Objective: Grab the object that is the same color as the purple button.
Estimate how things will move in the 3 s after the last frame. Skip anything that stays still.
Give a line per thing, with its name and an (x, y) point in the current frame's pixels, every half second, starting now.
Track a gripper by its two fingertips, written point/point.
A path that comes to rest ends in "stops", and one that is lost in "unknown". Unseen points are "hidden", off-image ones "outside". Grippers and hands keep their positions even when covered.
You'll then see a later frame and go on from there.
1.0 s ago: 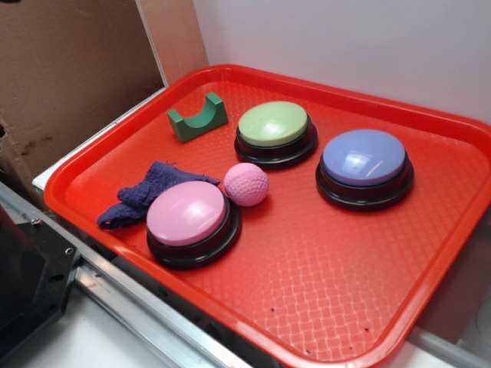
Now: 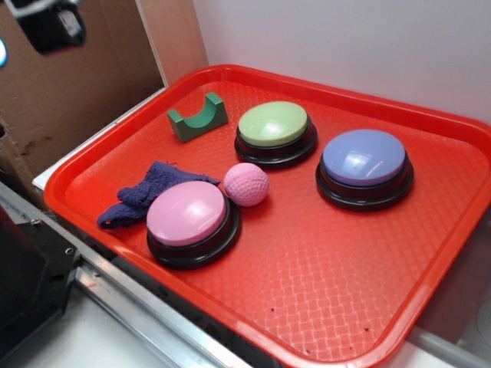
pink golf ball: (246, 185) (246, 185) (246, 185) (248, 186) (251, 188) (253, 213) (245, 246)
robot's right gripper: (13, 65)/(76, 49) (65, 152)/(128, 118) (99, 205)/(152, 167) (118, 219)/(168, 182) (141, 214)/(176, 189) (147, 205)/(164, 192) (131, 161)/(148, 154)

